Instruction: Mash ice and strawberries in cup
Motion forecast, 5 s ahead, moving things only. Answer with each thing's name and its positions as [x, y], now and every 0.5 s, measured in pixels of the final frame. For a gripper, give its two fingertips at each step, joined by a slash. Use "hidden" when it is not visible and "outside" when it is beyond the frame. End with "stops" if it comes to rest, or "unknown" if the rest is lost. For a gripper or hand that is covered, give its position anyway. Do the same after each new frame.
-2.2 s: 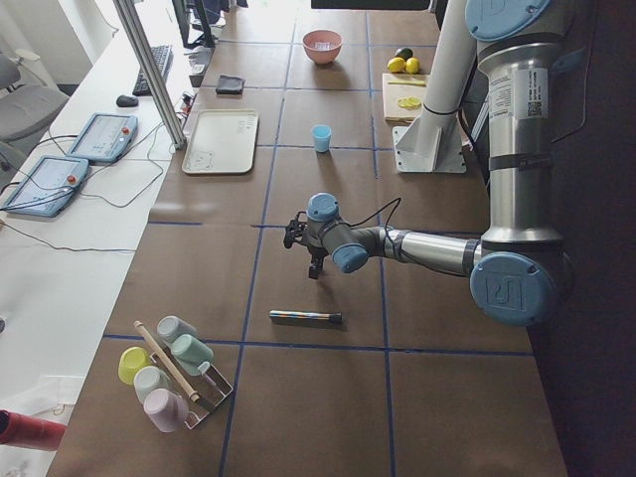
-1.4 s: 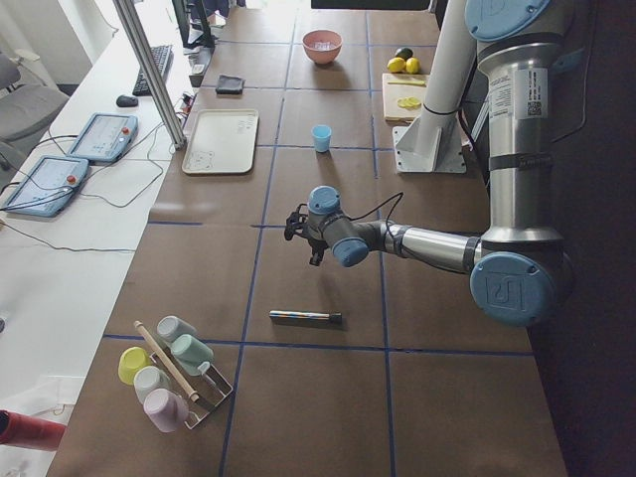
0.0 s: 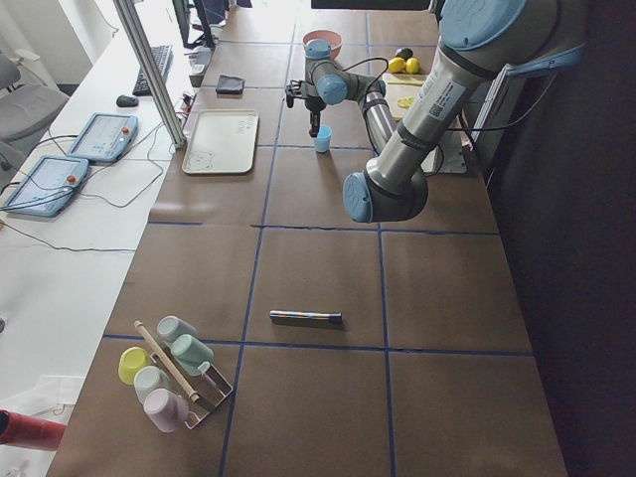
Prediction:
robot's left gripper: [314, 139]/[314, 133] [323, 128]/[323, 123] [324, 125]/[323, 114] [320, 132]/[319, 115] [311, 155]/[316, 139] [292, 195]/[303, 175] [276, 259]/[292, 233] [278, 323]/[293, 292] [271, 347]/[280, 315] [279, 338]/[286, 307] [286, 333]/[294, 304]

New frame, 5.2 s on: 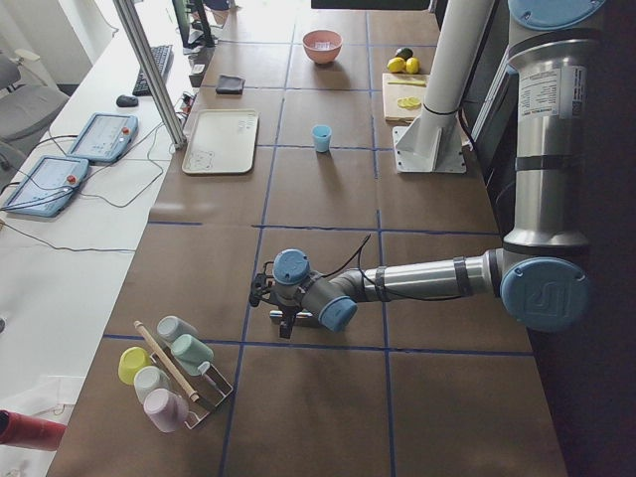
steel muddler with black tip: [306, 317] [306, 317] [306, 317] [304, 313] [294, 294] [286, 280] hidden hidden hidden [302, 88] [314, 91]
robot's left gripper: [288, 332]/[295, 304] [291, 333]/[299, 305] [292, 332]/[300, 304] [291, 327]/[297, 306] [288, 312]/[291, 304] [269, 267]/[273, 260] [250, 181]/[256, 175] [263, 117]/[270, 113] [287, 88]/[294, 84] [294, 74]/[301, 71] [308, 81]/[315, 79]

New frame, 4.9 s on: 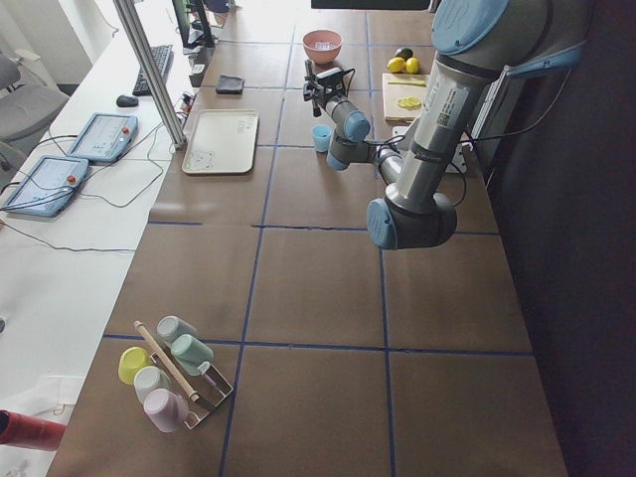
steel muddler with black tip: [313, 88] [318, 100] [320, 106] [320, 111] [320, 111] [319, 105] [314, 95] [307, 100] [299, 113] [293, 129] [288, 153]
robot's left gripper: [305, 77]/[312, 75] [313, 90]/[320, 88] [315, 97]/[321, 95] [315, 102]/[322, 100] [315, 104]/[322, 102] [316, 91]/[323, 89] [310, 80]/[316, 78] [298, 87]/[304, 85] [290, 97]/[296, 95] [283, 123]/[289, 123] [273, 157]/[279, 156]

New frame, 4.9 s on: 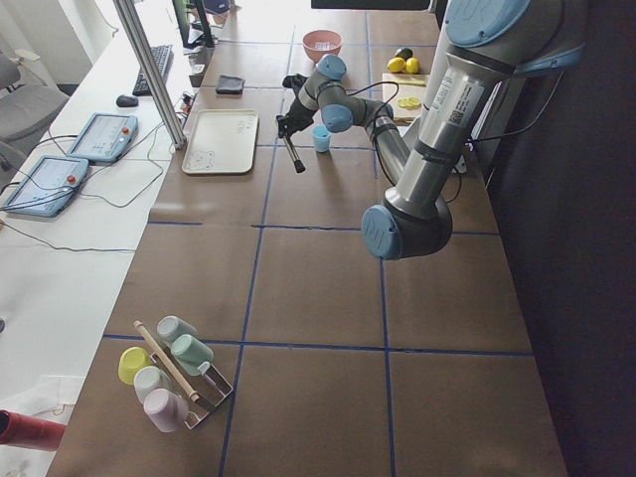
steel muddler with black tip: [290, 144] [283, 181] [276, 218] [282, 262] [288, 301] [294, 305] [300, 309] stops
robot's left gripper: [277, 148]/[283, 147] [263, 193]/[270, 191] [262, 250]/[267, 244] [274, 283]/[277, 276] [273, 308]/[274, 300] [285, 314]/[286, 306] [290, 315]/[292, 305] [290, 316]/[296, 291] [278, 323]/[289, 295] [276, 343]/[285, 309] [286, 353]/[292, 316]

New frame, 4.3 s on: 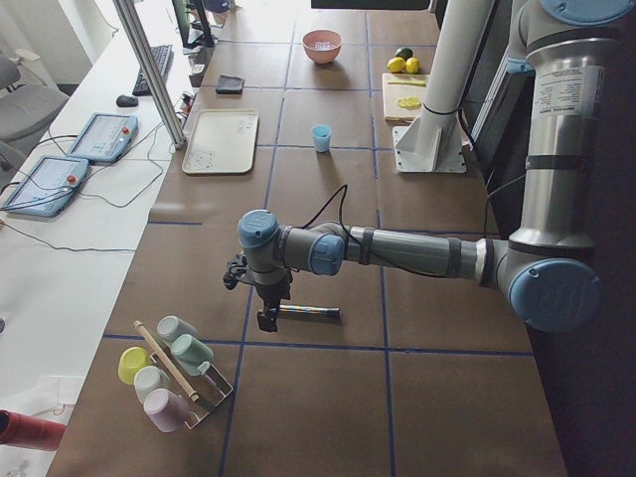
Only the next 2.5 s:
robot's left gripper: [274, 337]/[286, 306] [284, 351]/[290, 314] [286, 356]/[293, 319] [290, 359]/[296, 321] stops

